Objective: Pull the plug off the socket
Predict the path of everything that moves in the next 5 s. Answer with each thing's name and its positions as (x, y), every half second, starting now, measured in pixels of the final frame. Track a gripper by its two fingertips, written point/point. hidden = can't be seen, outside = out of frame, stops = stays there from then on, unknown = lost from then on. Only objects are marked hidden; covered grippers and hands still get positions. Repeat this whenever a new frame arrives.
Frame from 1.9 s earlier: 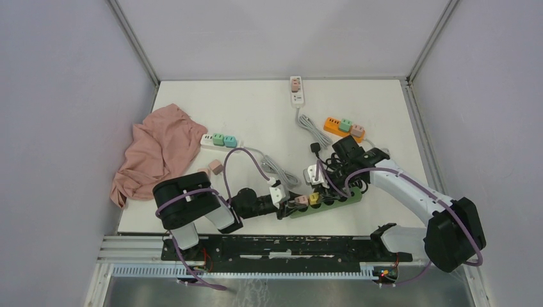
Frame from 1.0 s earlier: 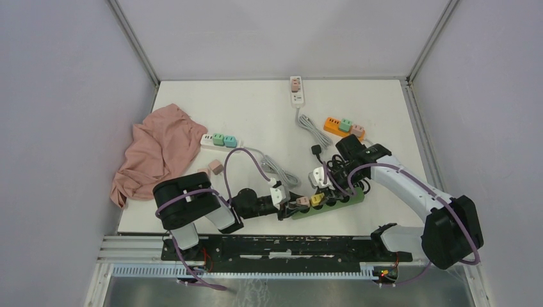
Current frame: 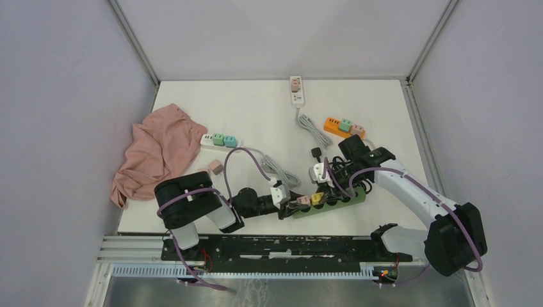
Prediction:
yellow plug: (318, 198) (320, 201) (321, 202) (322, 197) (323, 191) (322, 197) (318, 189) (314, 181) (311, 173) (310, 168) (310, 166)
robot's left gripper: (306, 198)/(308, 204) (308, 199)/(310, 205) (308, 197)/(309, 204) (308, 197)/(309, 204) (307, 203)/(309, 210) (299, 199)/(304, 214) (291, 188)/(300, 205) (276, 181)/(291, 195) (275, 172)/(293, 179) (276, 169)/(296, 171) (291, 168)/(313, 171)
robot's right gripper: (319, 201)/(316, 194) (322, 204)/(318, 197) (321, 201)/(319, 194) (321, 198)/(319, 191) (323, 195)/(321, 188) (322, 200)/(320, 193) (320, 189)/(319, 183) (314, 175)/(314, 171) (312, 168)/(313, 166) (311, 163)/(313, 162) (311, 161)/(313, 161)

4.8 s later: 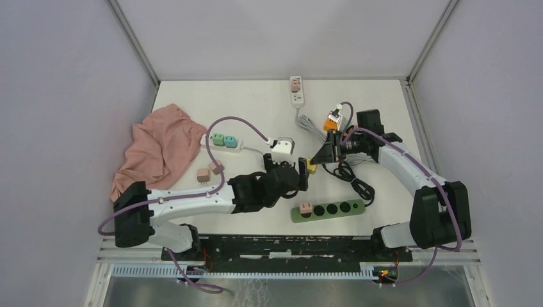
yellow plug: (310, 166) hidden hidden hidden (238, 170) (233, 173) hidden hidden hidden hidden (225, 176)
robot's left gripper: (286, 169)/(307, 172) (301, 168)/(317, 171) (295, 173)/(305, 177) (262, 177)/(272, 180) (232, 175)/(242, 174) (229, 180)/(238, 178) (220, 178)/(229, 174) (215, 178)/(231, 167) (239, 173)/(253, 168) (257, 171)/(267, 171) (271, 177)/(277, 184)
robot's right gripper: (311, 161)/(313, 161) (311, 161)/(313, 161) (309, 164)/(315, 162) (311, 168)/(316, 163) (313, 169)/(317, 164) stops

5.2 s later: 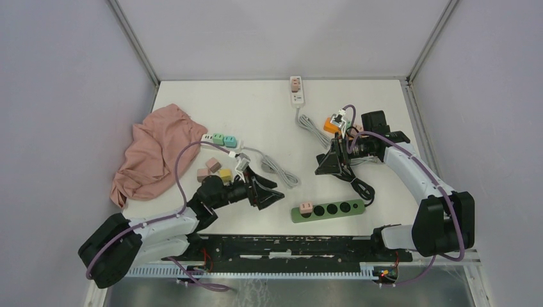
green power strip: (328, 210) (328, 210) (328, 210) (328, 210) (328, 211) (327, 212) (326, 212) (324, 211) (321, 210) stops
pink plug: (305, 208) (305, 208) (306, 208) (307, 209) (306, 210) (304, 211) (302, 212) (300, 212) (297, 211) stops
robot's left gripper: (277, 184)/(284, 194) (287, 193)/(294, 208) (298, 200)/(304, 217) (308, 204)/(310, 211) (308, 205)/(310, 212) (306, 205)/(308, 212) (305, 206)/(307, 213) (303, 204)/(305, 211) (300, 203)/(303, 210) (297, 202)/(300, 209) (296, 202)/(299, 208)
robot's right gripper: (315, 171)/(319, 164) (315, 172)/(319, 164) (316, 172)/(319, 164) (316, 172)/(320, 164) (329, 206)/(326, 180) (335, 221)/(324, 201) (331, 221)/(320, 201) (324, 219)/(316, 205) (320, 217)/(314, 204) stops

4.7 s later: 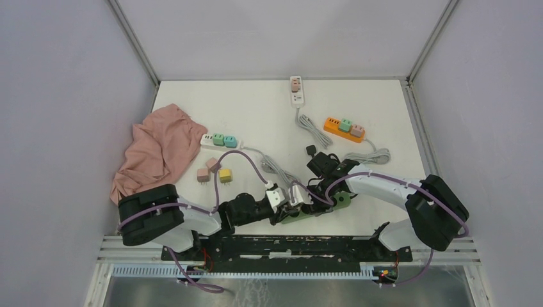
green power strip: (316, 209) (318, 209) (319, 208) (319, 208) (319, 208) (320, 207) (322, 206) (326, 205) stops
pink plug: (293, 209) (295, 209) (297, 208) (298, 208) (298, 206) (299, 205) (301, 204) (304, 204) (308, 204) stops
robot's left gripper: (295, 201)/(298, 208) (297, 202)/(299, 209) (293, 198)/(300, 216) (286, 201)/(294, 219) (288, 204)/(294, 221) (291, 208)/(295, 219) (294, 207)/(298, 218) (296, 206)/(300, 217) stops
robot's right gripper: (316, 214)/(310, 202) (318, 214)/(313, 202) (320, 217)/(313, 196) (302, 214)/(297, 190) (297, 209)/(295, 202) (297, 209)/(295, 202) (300, 205)/(298, 199) (301, 206)/(300, 199) (308, 207)/(305, 200) (306, 203)/(304, 196) (305, 208)/(302, 201)

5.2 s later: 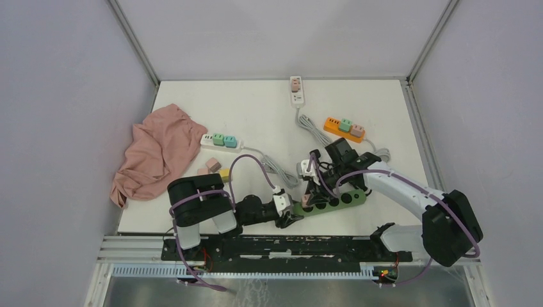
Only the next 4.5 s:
pink plug: (308, 200) (309, 201) (311, 201) (314, 200) (315, 196) (313, 189) (311, 181) (308, 176) hidden hidden
robot's left gripper: (300, 205)/(303, 217) (299, 209)/(303, 220) (297, 209)/(301, 221) (289, 202)/(297, 219) (287, 193)/(298, 210) (282, 185)/(296, 202) (281, 182)/(296, 196) (281, 176)/(299, 186) (293, 172)/(312, 178) (301, 173)/(310, 176)
robot's right gripper: (306, 203)/(305, 196) (305, 210)/(302, 203) (313, 209)/(310, 202) (316, 204)/(313, 197) (315, 198)/(313, 191) (313, 188)/(312, 183) (310, 179)/(310, 175) (307, 173)/(308, 171) stops

